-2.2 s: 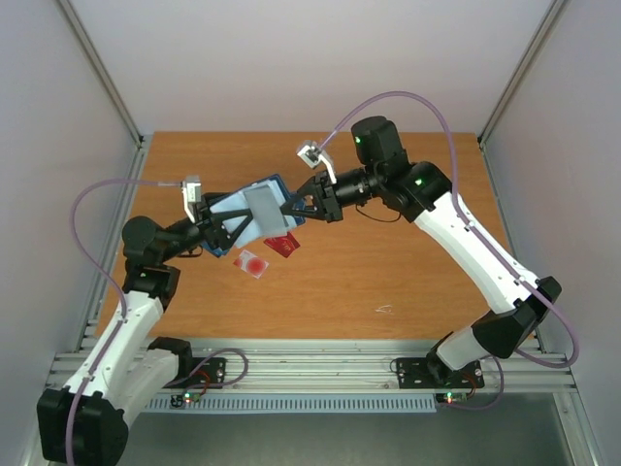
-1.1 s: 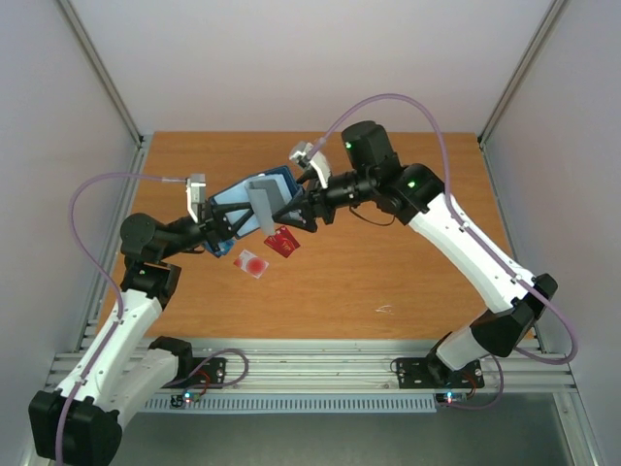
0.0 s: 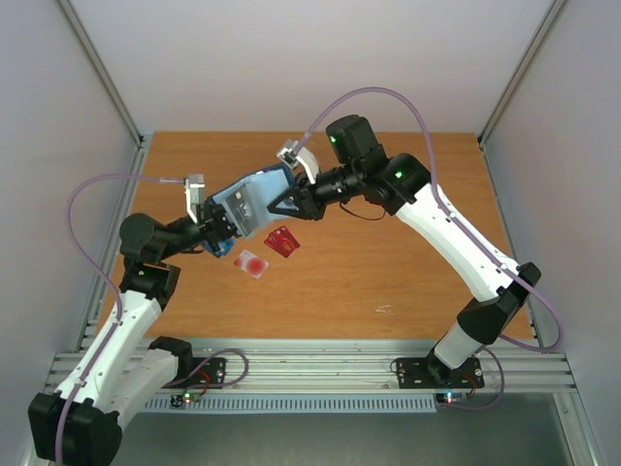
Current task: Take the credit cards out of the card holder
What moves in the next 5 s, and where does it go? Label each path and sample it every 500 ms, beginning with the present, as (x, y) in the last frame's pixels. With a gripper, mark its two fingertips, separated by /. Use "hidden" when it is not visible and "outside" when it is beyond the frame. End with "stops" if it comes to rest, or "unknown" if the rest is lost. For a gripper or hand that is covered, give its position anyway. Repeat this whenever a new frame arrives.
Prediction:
blue card holder: (254, 200) (269, 191) (275, 186) (262, 187) (242, 186) (255, 185) (263, 175) (262, 175) (264, 177) (265, 179) (266, 182)
black VIP card: (243, 210) (256, 200) (257, 194) hidden hidden (242, 191) (250, 183) (251, 184) (252, 186) stops
robot's left gripper: (255, 202)/(255, 203) (243, 190)/(250, 204) (246, 194)/(253, 214) (255, 204)/(255, 205) (222, 203)/(223, 203) (247, 200)/(248, 201) (251, 196)/(251, 197) stops
robot's right gripper: (270, 208)/(272, 206) (285, 200)/(285, 200) (291, 197)/(291, 197) (289, 202)/(289, 201) (319, 178)/(329, 176) (255, 199)/(257, 197) (270, 188)/(272, 187) (268, 188)/(269, 188) (259, 199)/(259, 198) (266, 196)/(266, 195) (266, 193)/(266, 193)

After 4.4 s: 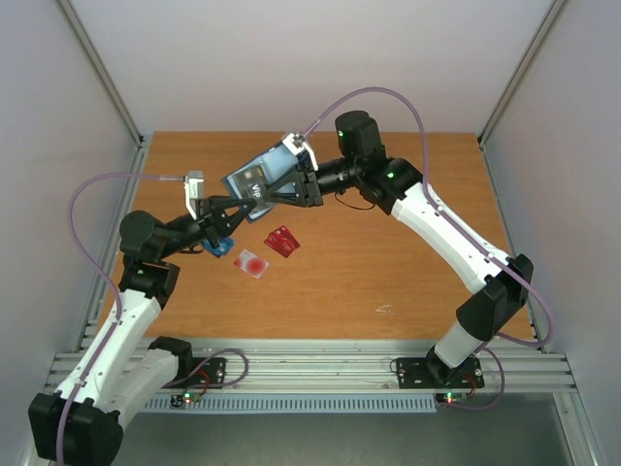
blue card holder: (265, 179) (266, 181) (268, 185) (269, 187) (242, 181) (226, 183) (244, 182) (276, 207) (296, 194) (352, 240) (369, 252)
black VIP card: (253, 187) (254, 189) (257, 191) (270, 188) (302, 199) (296, 263) (293, 287) stops
robot's left gripper: (252, 199)/(253, 200) (252, 199)/(253, 200) (252, 199)/(254, 202) (253, 200)/(253, 201) (236, 190)/(236, 190) (218, 194)/(219, 194) (233, 195)/(234, 195) (256, 220)/(256, 221) (236, 193)/(252, 203) (188, 243)/(214, 225) (170, 237)/(199, 220)
robot's right gripper: (265, 197)/(266, 195) (266, 192)/(266, 192) (273, 196)/(273, 196) (282, 194)/(282, 194) (327, 183)/(327, 183) (296, 278)/(296, 278) (299, 246)/(319, 246) (303, 193)/(308, 184) (308, 189)/(308, 189) (364, 234)/(365, 234) (396, 209)/(424, 220)

